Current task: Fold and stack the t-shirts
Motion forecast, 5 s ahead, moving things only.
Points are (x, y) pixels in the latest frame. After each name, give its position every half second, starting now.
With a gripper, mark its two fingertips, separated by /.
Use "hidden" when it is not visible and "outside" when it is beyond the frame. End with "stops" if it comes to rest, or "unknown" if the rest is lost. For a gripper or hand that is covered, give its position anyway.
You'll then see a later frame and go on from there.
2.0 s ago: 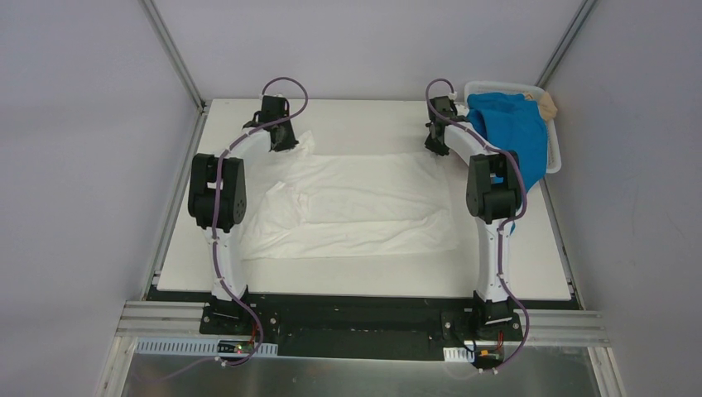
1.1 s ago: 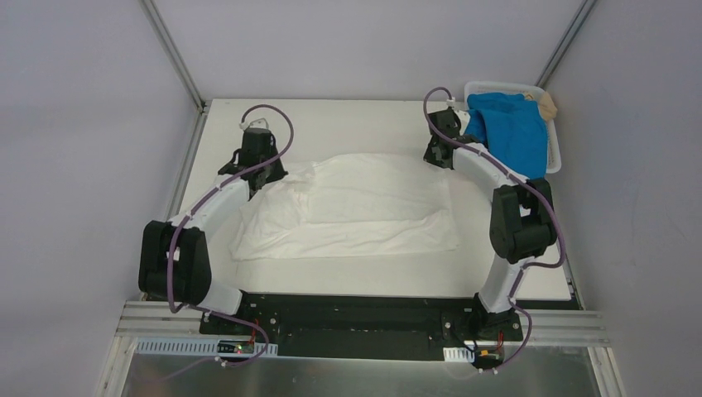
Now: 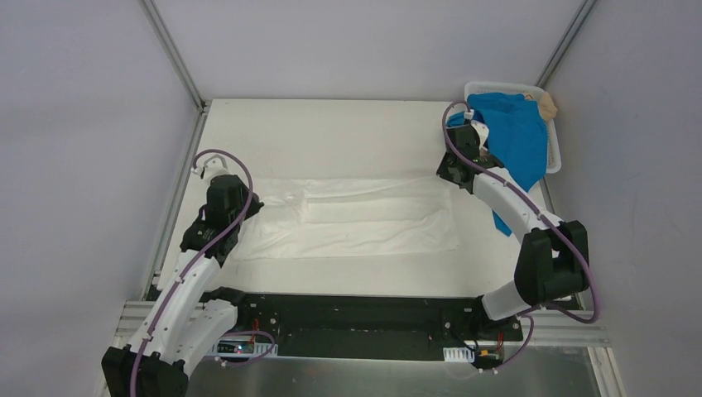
white t-shirt with brushstroke print: (344, 216) (343, 218) (343, 219) (343, 219) (344, 217) (351, 199) (352, 192) stops
robot's left gripper: (254, 195)/(255, 195) (252, 209)/(252, 209) (249, 230)/(260, 222) (257, 217)/(281, 197) (269, 228)/(293, 210) (276, 173)/(294, 152) (328, 124)/(340, 103) (349, 119)/(360, 99) (331, 110)/(349, 93) (322, 127)/(344, 113) (296, 221)/(323, 210)
robot's right gripper: (447, 172)/(447, 172) (446, 195)/(446, 195) (440, 204)/(459, 213) (422, 182)/(448, 196) (405, 197)/(430, 209) (403, 211)/(429, 223) (353, 264)/(378, 261) (331, 278)/(352, 268) (350, 274)/(374, 263) (360, 270)/(387, 265) (371, 270)/(399, 274)

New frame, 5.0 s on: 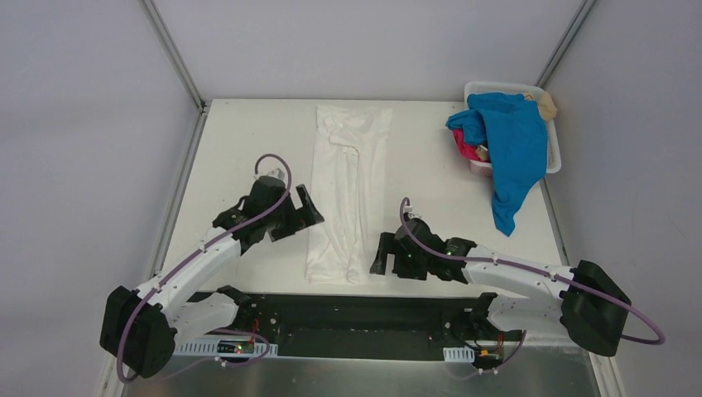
white t-shirt with brushstroke print: (347, 194) (348, 194) (348, 196) (349, 198) (352, 178) (351, 168) stops
robot's left gripper: (295, 230)/(323, 219) (304, 276)/(319, 269) (310, 279)/(311, 279) (311, 276)/(311, 275) (322, 220)/(322, 220) (318, 168)/(319, 168) (318, 155)/(319, 154) (321, 155)/(322, 155) (308, 158)/(332, 147) (295, 193)/(320, 181) (303, 211)/(317, 204)
robot's right gripper: (372, 270)/(399, 274) (375, 279)/(387, 282) (379, 287)/(380, 287) (379, 288)/(379, 288) (371, 229)/(371, 229) (373, 183)/(373, 183) (377, 164)/(377, 164) (380, 165)/(380, 165) (372, 152)/(394, 164) (375, 176)/(398, 190) (376, 203)/(393, 217)

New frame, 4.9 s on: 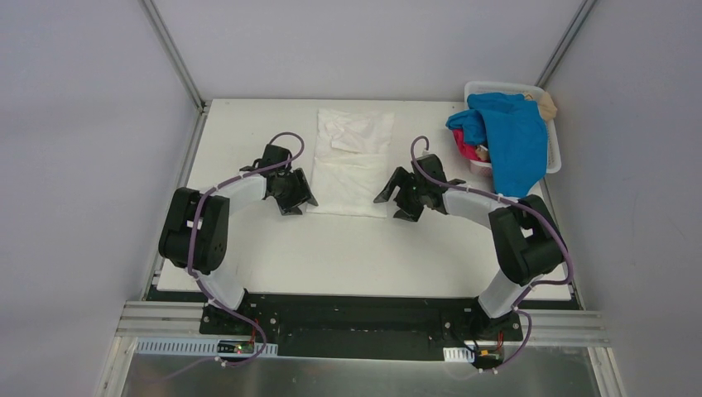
white t-shirt with brushstroke print: (351, 163) (351, 163) (351, 165) (351, 193) (354, 208) (354, 206) (355, 202) stops
robot's left gripper: (303, 211)/(317, 203) (309, 211)/(315, 208) (312, 211)/(313, 210) (299, 228)/(300, 227) (292, 214)/(292, 214) (305, 181)/(306, 181) (321, 158)/(322, 158) (324, 156)/(325, 156) (317, 158)/(332, 152) (317, 160)/(342, 149) (326, 198)/(347, 184)
robot's right gripper: (375, 201)/(394, 214) (377, 208)/(390, 218) (380, 215)/(380, 215) (377, 239)/(377, 239) (380, 244)/(380, 244) (395, 214)/(395, 214) (404, 194)/(404, 194) (403, 183)/(403, 183) (404, 174)/(413, 186) (373, 168)/(389, 188) (365, 198)/(378, 219)

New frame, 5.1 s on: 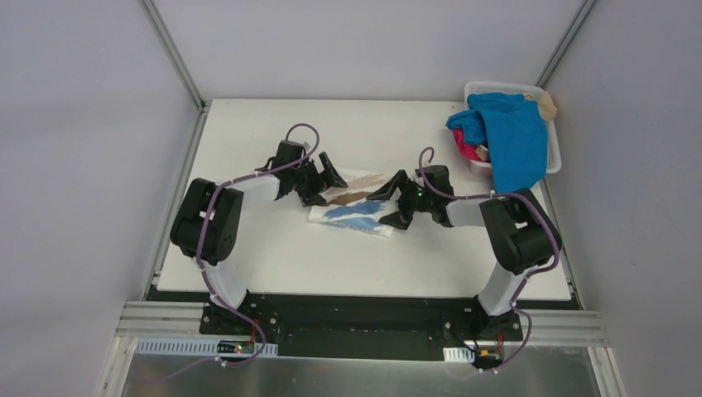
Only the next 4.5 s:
white t-shirt with brushstroke print: (354, 201) (355, 206) (356, 206) (340, 191) (302, 158) (266, 134) (245, 129) stops
robot's left gripper: (325, 200)/(346, 186) (305, 208)/(330, 194) (310, 210)/(328, 202) (315, 186)/(316, 185) (268, 143)/(269, 143) (236, 121)/(237, 121) (216, 121)/(217, 121) (204, 115)/(232, 110) (242, 113)/(273, 103) (277, 214)/(308, 207)
robot's right gripper: (368, 198)/(380, 220) (380, 204)/(397, 221) (402, 203)/(425, 218) (407, 207)/(432, 221) (413, 208)/(439, 221) (421, 209)/(448, 221) (424, 216)/(451, 230) (423, 217)/(449, 232) (421, 203)/(445, 219) (423, 208)/(446, 225)

